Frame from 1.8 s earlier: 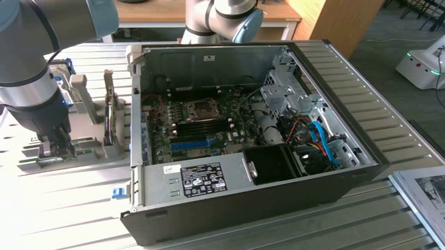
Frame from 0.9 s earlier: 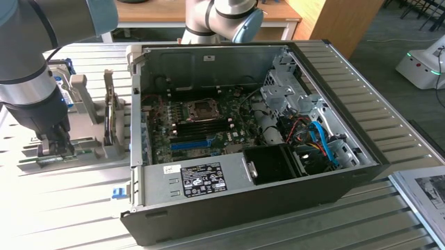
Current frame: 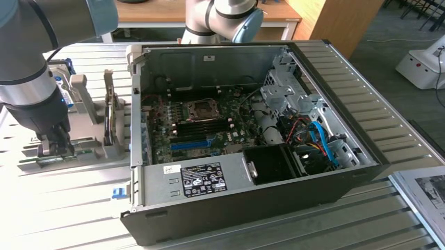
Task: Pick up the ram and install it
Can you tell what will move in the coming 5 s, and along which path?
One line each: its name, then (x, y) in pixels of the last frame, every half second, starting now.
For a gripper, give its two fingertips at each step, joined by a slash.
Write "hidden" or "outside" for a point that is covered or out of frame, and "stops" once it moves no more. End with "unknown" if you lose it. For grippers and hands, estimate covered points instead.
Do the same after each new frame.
green RAM stick: (56, 158) (56, 158) (56, 158) (56, 158) (56, 158) (55, 156) (54, 155) (52, 153) (51, 150) (49, 148) (47, 146)
black two-finger gripper: (60, 158)/(61, 156) (60, 158)/(61, 156) (60, 158)/(61, 156) (60, 158)/(61, 156) (60, 158)/(61, 156) (60, 157)/(60, 154) (58, 155)/(59, 153) (57, 153)/(58, 150) (55, 151)/(56, 148) (54, 149)/(55, 146) (52, 147)/(53, 144)

